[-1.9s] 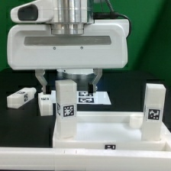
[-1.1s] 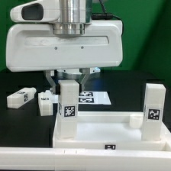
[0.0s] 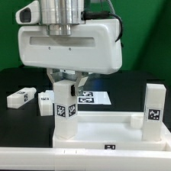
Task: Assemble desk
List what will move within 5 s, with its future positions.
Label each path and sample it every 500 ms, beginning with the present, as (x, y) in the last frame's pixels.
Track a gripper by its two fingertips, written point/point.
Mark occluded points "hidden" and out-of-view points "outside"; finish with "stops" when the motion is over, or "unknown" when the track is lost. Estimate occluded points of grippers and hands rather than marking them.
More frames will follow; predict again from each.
gripper: (62, 92)/(74, 95) (65, 92)/(73, 95) (61, 91)/(82, 97) (54, 92)/(88, 95) (52, 94)/(87, 93) (52, 94)/(85, 92) (61, 94)/(76, 93) (60, 93)/(76, 94) (61, 93)/(74, 95) (63, 93)/(71, 96) (57, 92)/(82, 97)

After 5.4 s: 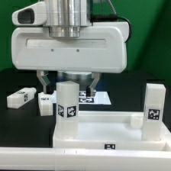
gripper: (53, 93)/(86, 96) (51, 94)/(87, 93) (50, 95)/(82, 92) (59, 95)/(74, 93) (59, 94)/(75, 94) (59, 93)/(73, 95) (63, 92)/(71, 95) (65, 92)/(71, 96) (56, 92)/(82, 97) (52, 94)/(87, 94) (54, 96)/(89, 93)

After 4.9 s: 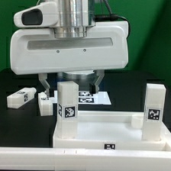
white desk leg: (68, 110) (68, 110) (68, 110) (66, 110) (59, 109) stops
white desk top: (109, 132) (109, 132) (109, 132) (108, 131) (103, 132) stops
white desk leg: (154, 112) (154, 112) (154, 112) (153, 112) (147, 116) (146, 117) stops
gripper: (54, 96)/(90, 93) (51, 97)/(84, 92) (60, 95)/(75, 94) (58, 95)/(74, 94) (54, 93)/(68, 95) (49, 92)/(69, 95) (59, 78)/(81, 82) (65, 80)/(88, 85) (74, 80)/(92, 86) (80, 82)/(94, 89) (88, 89)/(90, 98)

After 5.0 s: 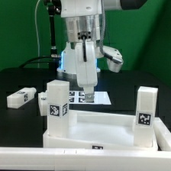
white desk leg: (58, 109) (58, 109) (58, 109) (59, 109) (61, 111) (59, 110) (63, 111) (78, 112) (99, 108) (118, 105) (130, 101)
white desk top: (102, 133) (102, 133) (102, 133) (103, 133) (104, 133) (100, 130) (99, 128) (97, 124) (94, 122) (98, 121) (101, 119)
white desk leg: (146, 117) (146, 117) (146, 117) (147, 117) (150, 115) (145, 111) (145, 107) (143, 100) (133, 93) (125, 88) hidden
gripper: (88, 89)/(90, 98) (92, 97)/(90, 108) (92, 110)/(91, 124) (91, 114)/(91, 122) (91, 117)/(90, 119) (83, 115)/(83, 116) (75, 114)/(75, 115) (70, 114)/(71, 115) (63, 115)/(65, 115) (65, 117)/(68, 117) (68, 118)/(71, 118)

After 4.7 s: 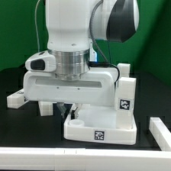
white desk leg: (126, 103) (133, 99) (138, 95) (134, 93) (129, 91) (126, 89) hidden hidden hidden hidden hidden
white desk top: (100, 120) (101, 118) (101, 117) (97, 116) (92, 115) (89, 116) (95, 121) (102, 126) (107, 131) (108, 132) (108, 133)
white desk leg: (123, 85) hidden hidden hidden hidden (65, 86) (65, 90) (65, 94) (67, 98) (68, 99) (68, 100)
white desk leg: (45, 103) (45, 103) (45, 103) (44, 103) (42, 103) stops
gripper: (69, 118)/(71, 118) (68, 118)/(71, 118) (79, 122)/(81, 121) (85, 123)/(87, 122) (92, 125)/(93, 124) (103, 127)/(103, 126) (107, 129)/(107, 128) (118, 138)/(118, 136) (127, 148)/(126, 146) (129, 147)/(128, 146) (126, 139)/(121, 123)

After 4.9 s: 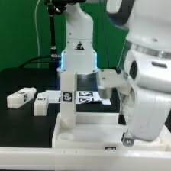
gripper: (127, 142)/(123, 128) (117, 114)/(111, 100) (104, 104)/(102, 92) (87, 101)/(101, 93) (75, 98)/(99, 94) (26, 95)/(59, 90) (18, 95)/(52, 90) outside/(32, 87) outside/(30, 90) (3, 92)/(35, 90) (6, 93)/(34, 92)

